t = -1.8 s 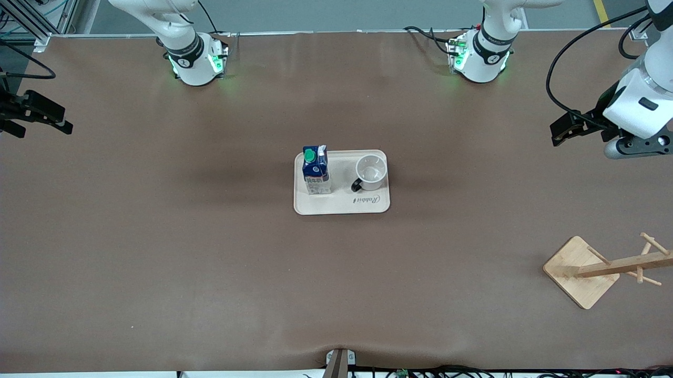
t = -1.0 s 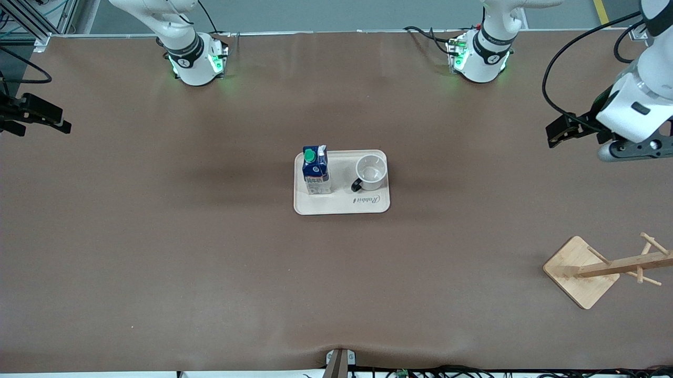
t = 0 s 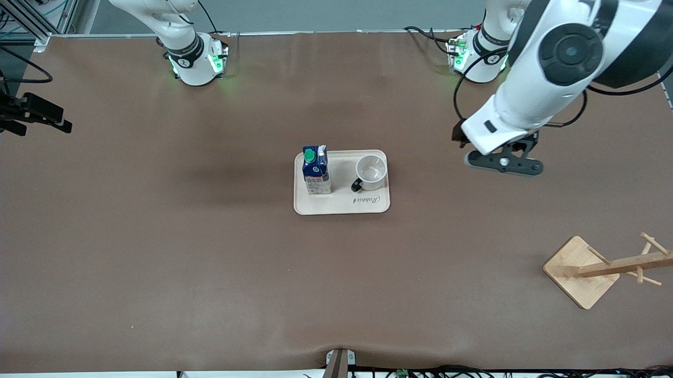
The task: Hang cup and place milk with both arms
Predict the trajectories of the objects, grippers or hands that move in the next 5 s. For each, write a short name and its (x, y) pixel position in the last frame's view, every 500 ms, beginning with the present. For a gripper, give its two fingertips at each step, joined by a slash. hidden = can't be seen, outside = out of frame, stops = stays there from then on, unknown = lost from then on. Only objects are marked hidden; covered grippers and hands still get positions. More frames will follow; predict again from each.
white smiley mug with black handle: (370, 172) (370, 172) (370, 172) (370, 172) (370, 172) (370, 172) (368, 174) (368, 176) (391, 177) (446, 182) (480, 187)
robot's left gripper: (463, 145)/(504, 151) (421, 148)/(457, 158) (387, 161)/(417, 174) (377, 161)/(402, 174) (375, 169)/(393, 182) (372, 174)/(383, 182) (374, 181)/(379, 185) (374, 186)/(376, 187) (403, 184)/(405, 185) (466, 186)/(469, 187) (501, 190)/(504, 191)
robot's right gripper: (27, 131)/(69, 129) (28, 132)/(70, 129) (32, 133)/(74, 130) (37, 136)/(78, 133) (56, 148)/(93, 145) (62, 141)/(98, 138) (64, 142)/(100, 138) (89, 141)/(123, 137) (133, 140)/(169, 134) (198, 137)/(234, 136) (260, 140)/(294, 143)

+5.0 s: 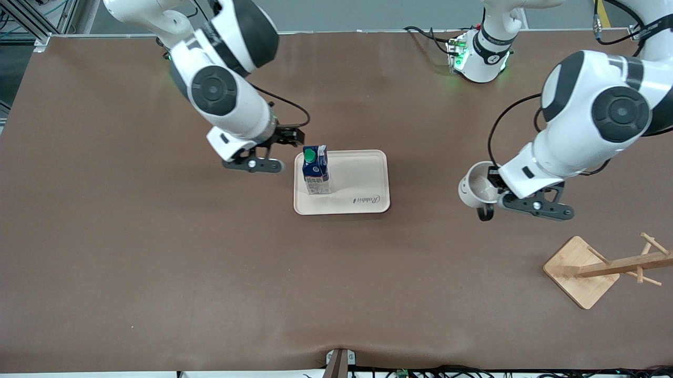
white smiley mug with black handle: (480, 187) (503, 183) (538, 180) (569, 178) (585, 182) (603, 191) (621, 199) (630, 205) (638, 209) (641, 216) (638, 226)
blue and white milk carton: (317, 171) (317, 171) (317, 171) (317, 171) (317, 171) (317, 171) (317, 171) (317, 171) (319, 168) (305, 166) (276, 168)
robot's left gripper: (501, 190)/(504, 191) (531, 188)/(533, 189) (552, 178)/(555, 178) (593, 178)/(596, 178) (604, 184)/(607, 185) (624, 199)/(627, 200) (645, 208)/(648, 209) (658, 216)/(661, 217) (666, 219)/(669, 221) (672, 222)/outside (668, 219)/outside
robot's right gripper: (260, 140)/(294, 143) (297, 148)/(329, 149) (308, 150)/(339, 150) (306, 151)/(336, 151) (306, 146)/(337, 147) (302, 149)/(333, 149) (302, 153)/(333, 153) (304, 160)/(334, 160) (306, 162)/(324, 164) (308, 145)/(325, 150) (272, 155)/(289, 161)

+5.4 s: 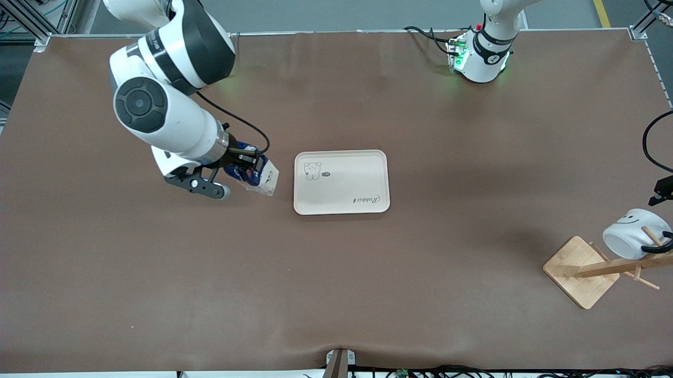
white smiley mug with black handle: (635, 234) (627, 250) (628, 249) stops
blue and white milk carton: (252, 170) (211, 172) (163, 167) (148, 168) (134, 168) (142, 173) (151, 173) stops
robot's left gripper: (655, 203)/outside (655, 180)/outside (624, 173)/(668, 182) (610, 172)/(653, 179) (590, 170)/(635, 179) (584, 146)/(632, 146) (562, 118)/(610, 120) (567, 122)/(614, 123) (577, 119)/(625, 119) stops
robot's right gripper: (234, 160)/(252, 166) (188, 167)/(206, 171) (138, 161)/(155, 164) (121, 165)/(137, 166) (108, 163)/(124, 164) (122, 169)/(137, 171) (118, 168)/(140, 170) (114, 167)/(142, 170) (116, 166)/(143, 168) (86, 174)/(119, 174) (20, 177)/(64, 175)

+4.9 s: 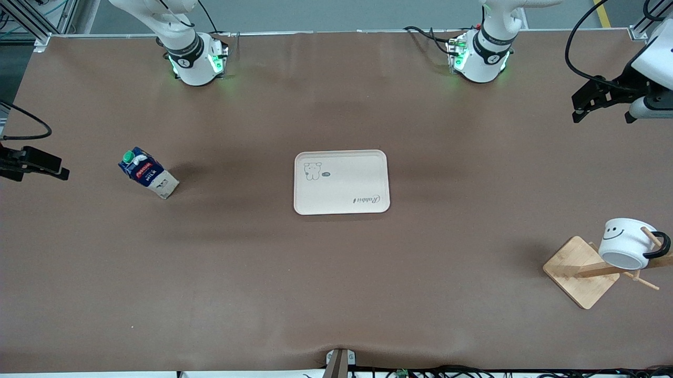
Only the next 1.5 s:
robot's left gripper: (577, 119)/(625, 119) (576, 120)/(625, 120) (578, 123)/(627, 123) (577, 133)/(625, 133)
robot's right gripper: (23, 177)/(66, 176) (4, 127)/(51, 125) (43, 115)/(87, 111) (16, 120)/(61, 112)

